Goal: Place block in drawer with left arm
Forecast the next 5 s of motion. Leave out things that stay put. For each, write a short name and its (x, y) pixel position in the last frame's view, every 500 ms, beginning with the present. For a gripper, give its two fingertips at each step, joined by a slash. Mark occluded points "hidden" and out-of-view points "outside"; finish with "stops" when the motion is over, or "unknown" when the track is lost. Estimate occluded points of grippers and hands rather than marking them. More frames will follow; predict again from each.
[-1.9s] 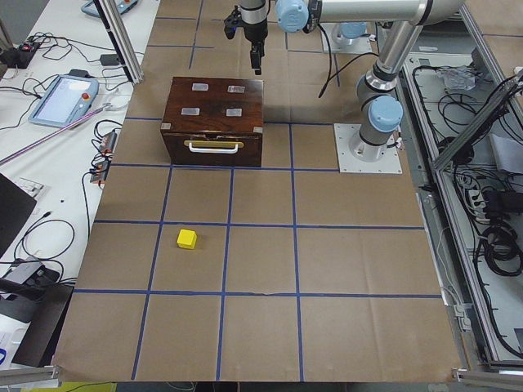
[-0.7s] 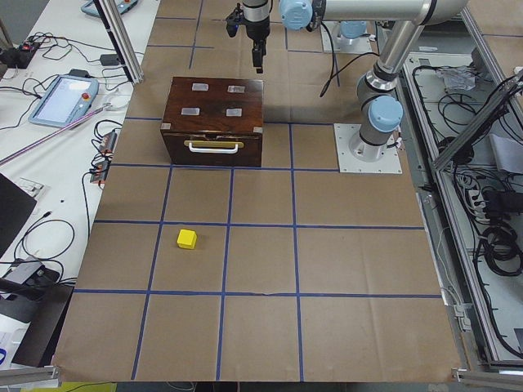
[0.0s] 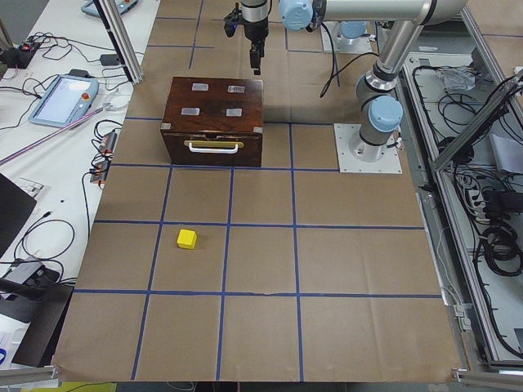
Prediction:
robot's left gripper: (258, 75)/(261, 59) (255, 87)/(259, 70) (254, 126)/(254, 105) (240, 157)/(241, 134) (223, 172)/(224, 149) (211, 176)/(214, 152) (210, 171)/(212, 147) (209, 171)/(212, 147) (209, 172)/(212, 149) (210, 174)/(212, 151) (211, 180)/(214, 157)

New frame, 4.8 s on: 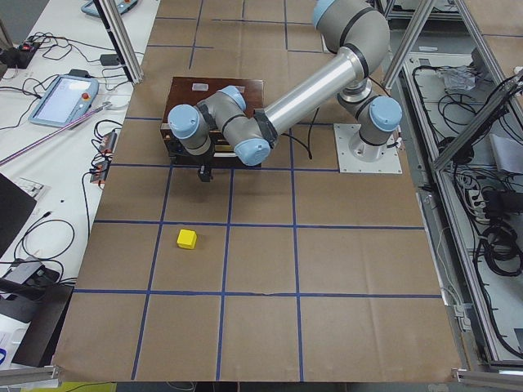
wooden drawer with white handle: (213, 131) (213, 136) (212, 142) (212, 147) (211, 151) (211, 155) stops
robot's left gripper: (211, 177)/(214, 154) (211, 185)/(214, 162) (211, 191)/(215, 168) (211, 200)/(216, 177) (209, 205)/(215, 181) (209, 207)/(214, 184) (207, 210)/(214, 186) (205, 213)/(212, 189) (196, 220)/(203, 196) (193, 241)/(199, 216) (191, 246)/(197, 222)

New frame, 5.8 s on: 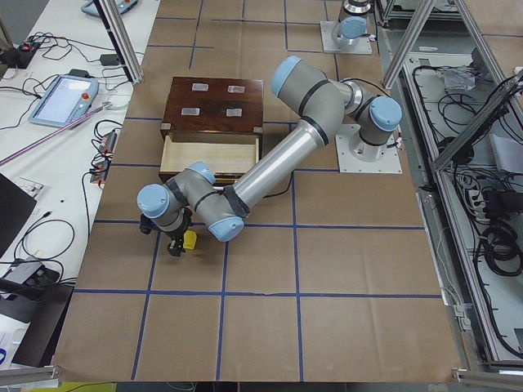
yellow block: (187, 239) (190, 239) (192, 237) (199, 203) (203, 169) (206, 147) (208, 153) (209, 157) stops
robot's left gripper: (181, 249)/(188, 225) (181, 245)/(187, 228) (186, 244)/(191, 231) (190, 214)/(195, 199) (203, 160)/(205, 147) (200, 156)/(201, 144) (204, 161)/(205, 149) (205, 164)/(206, 152) (205, 166)/(206, 151) (202, 165)/(204, 145) (200, 145)/(202, 123)

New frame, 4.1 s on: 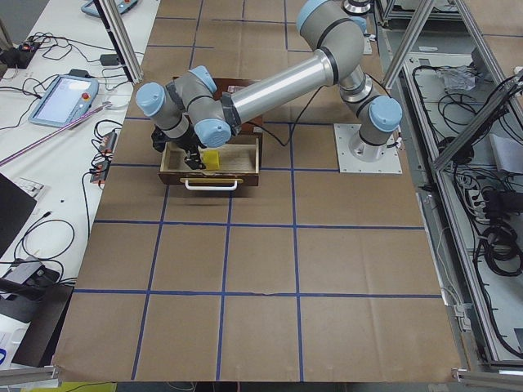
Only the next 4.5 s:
robot's left gripper: (205, 167)/(206, 149) (201, 161)/(202, 141) (204, 132)/(207, 111) (224, 90)/(225, 70) (240, 74)/(239, 56) (246, 78)/(246, 61) (242, 78)/(243, 63) (241, 79)/(242, 64) (242, 76)/(244, 60) (243, 75)/(244, 59)

